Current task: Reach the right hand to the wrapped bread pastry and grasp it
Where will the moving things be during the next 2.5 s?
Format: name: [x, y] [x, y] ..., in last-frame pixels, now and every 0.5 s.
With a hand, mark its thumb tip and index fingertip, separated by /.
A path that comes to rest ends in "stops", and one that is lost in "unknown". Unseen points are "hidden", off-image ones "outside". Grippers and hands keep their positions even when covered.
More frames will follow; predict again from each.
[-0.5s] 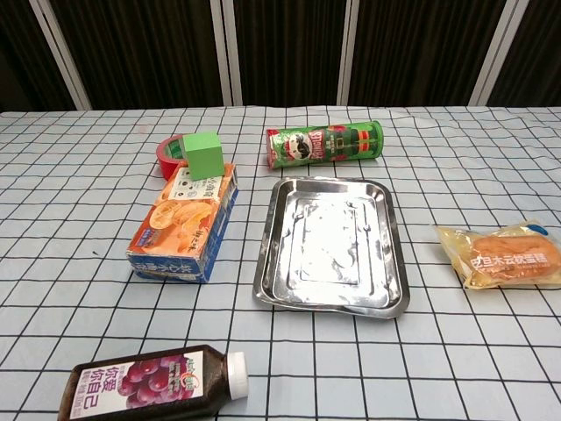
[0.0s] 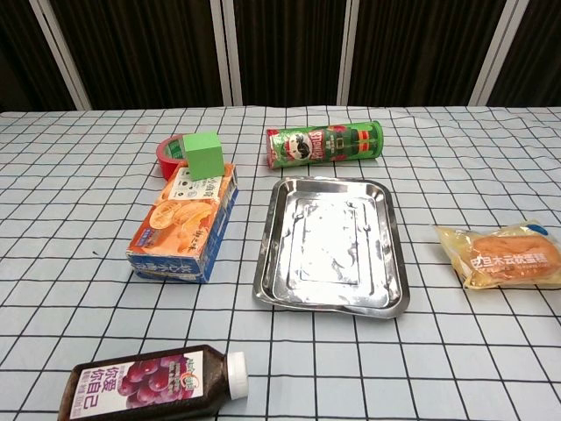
wrapped bread pastry: [508, 257] [508, 257] [506, 255] [497, 255] [398, 219] [334, 226]
right robot hand: outside [529, 314]/[464, 224] [500, 282]/[458, 232] [479, 268]/[451, 228] [380, 231]/[352, 193] [326, 236]/[291, 195]

